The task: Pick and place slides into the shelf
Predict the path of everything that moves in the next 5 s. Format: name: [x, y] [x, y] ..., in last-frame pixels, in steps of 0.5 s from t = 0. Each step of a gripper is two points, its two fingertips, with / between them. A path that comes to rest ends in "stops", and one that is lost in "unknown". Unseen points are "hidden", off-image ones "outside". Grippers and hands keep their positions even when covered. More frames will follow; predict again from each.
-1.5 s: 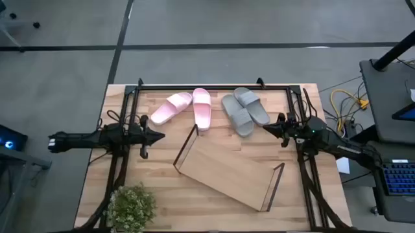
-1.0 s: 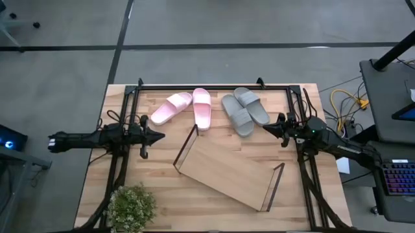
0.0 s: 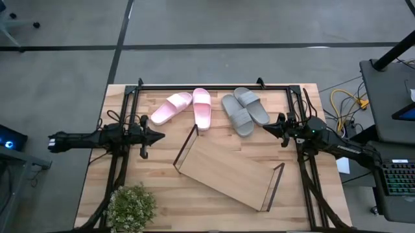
robot's left gripper: [165, 137]/[165, 137] [165, 137]/[165, 137] [165, 137]/[165, 137] [165, 135]/[165, 135] [164, 129]/[164, 129] [155, 104]/[155, 107] [154, 102]/[154, 105] [154, 103]/[154, 107] stops
robot's right gripper: [263, 127]/[263, 127] [263, 127]/[263, 127] [263, 126]/[263, 126] [264, 120]/[264, 120] [271, 112]/[268, 112] [273, 106]/[272, 104] [264, 114]/[267, 107] [255, 118]/[258, 110] [258, 113]/[261, 104] [257, 115]/[258, 106] [251, 110]/[252, 101]

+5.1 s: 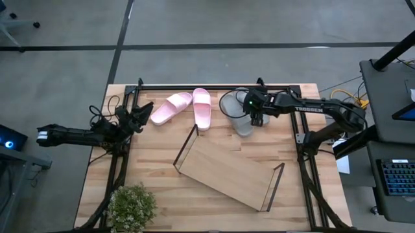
grey slide sandal: [252, 106] [252, 107] [252, 107] [252, 107] [253, 107] [255, 104] [254, 101] [253, 99] [251, 101] [242, 116] [236, 136]
robot's right gripper: [251, 110]/[252, 101] [248, 109]/[249, 100] [248, 103]/[249, 97] [249, 102]/[250, 98] [250, 99]/[250, 99] [254, 94]/[254, 94] [264, 87]/[264, 87] [263, 84]/[263, 84] [259, 94]/[259, 94] [249, 107]/[249, 107] [245, 132]/[245, 132]

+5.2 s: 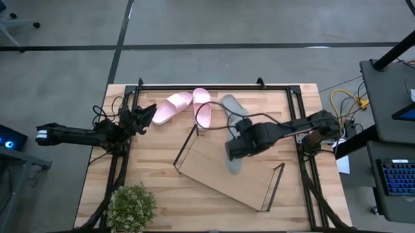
grey slide sandal: [235, 144] [233, 143] [231, 141] [229, 129] [228, 118] [224, 109] [225, 104] [225, 99] [224, 93] [224, 87] [222, 86]
robot's left gripper: [160, 107]/[160, 110] [165, 121]/[164, 127] [185, 134]/[184, 140] [197, 138]/[194, 144] [202, 136]/[202, 139] [207, 128]/[209, 131] [207, 124]/[211, 127] [206, 121]/[209, 126] [202, 115]/[206, 123] [202, 112]/[208, 119] [206, 114]/[212, 121]
robot's right gripper: [244, 140]/[244, 140] [243, 143]/[243, 143] [240, 132]/[240, 132] [238, 119]/[238, 119] [238, 112]/[238, 112] [234, 104]/[234, 104] [234, 98]/[234, 98] [234, 94]/[234, 94] [235, 88]/[235, 88] [235, 81]/[235, 81] [234, 79]/[234, 79]

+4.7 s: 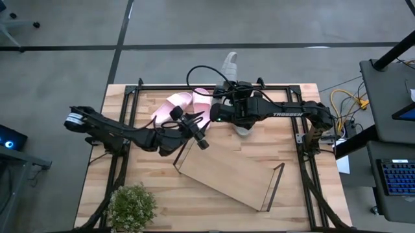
grey slide sandal: [224, 85] [220, 87] [216, 89] [215, 86] [221, 78] [222, 74] [221, 74] [218, 77] [215, 78] [209, 83] [209, 103]
robot's left gripper: [204, 112]/[210, 120] [208, 114]/[213, 122] [212, 115]/[218, 123] [208, 112]/[214, 119] [202, 110]/[208, 116] [202, 107]/[209, 113] [205, 105]/[212, 110] [207, 105]/[214, 111] [203, 105]/[210, 111] [185, 97]/[193, 102] [174, 105]/[178, 108]
robot's right gripper: [235, 80]/[235, 80] [233, 80]/[233, 80] [228, 83]/[229, 83] [222, 81]/[222, 81] [229, 73]/[229, 73] [230, 70]/[230, 70] [230, 69]/[230, 69] [224, 72]/[224, 72] [223, 70]/[223, 70] [212, 73]/[212, 73] [206, 92]/[206, 92]

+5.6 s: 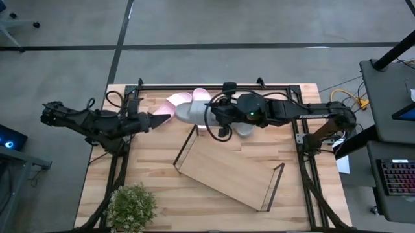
grey slide sandal: [211, 114] [208, 121] [208, 122] [209, 122] [209, 120] [208, 116] [207, 112] [203, 106] [208, 90] [206, 78] [202, 72]
robot's left gripper: [170, 116]/[170, 115] [170, 122]/[171, 120] [177, 125]/[177, 123] [185, 132]/[185, 130] [191, 131]/[191, 130] [192, 125]/[192, 125] [189, 122]/[189, 122] [185, 115]/[185, 115] [187, 104]/[187, 104] [186, 94]/[186, 95] [179, 89]/[179, 89]
robot's right gripper: [205, 106]/[205, 106] [202, 114]/[202, 114] [201, 117]/[201, 117] [201, 117]/[201, 117] [200, 116]/[200, 116] [201, 110]/[201, 109] [204, 102]/[205, 96] [217, 80]/[219, 74] [250, 55]/[253, 51] [255, 58]/[257, 56] [240, 57]/[242, 56]

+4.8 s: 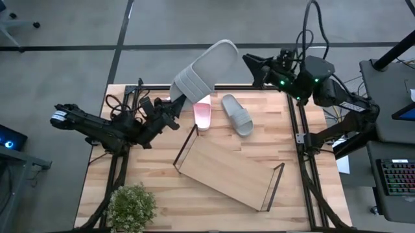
grey slide sandal: [204, 74] [197, 67] [195, 65] [203, 73] [203, 74] [205, 76] [211, 82] [217, 88] [218, 92] [219, 94] [218, 98]
robot's left gripper: [184, 93]/[184, 93] [179, 89]/[179, 89] [179, 89]/[179, 89] [183, 94]/[183, 95] [183, 94]/[183, 94] [182, 93]/[183, 94] [170, 88]/[173, 92] [179, 115]/[180, 124] [182, 121]/[185, 130] [191, 129]/[193, 133] [198, 133]/[200, 137]
robot's right gripper: [242, 57]/[245, 56] [224, 60]/[227, 58] [217, 56]/[219, 55] [218, 53]/[222, 50] [218, 51]/[221, 49] [221, 49]/[222, 49] [225, 52]/[226, 52] [229, 66]/[230, 66] [229, 71]/[230, 72] stops

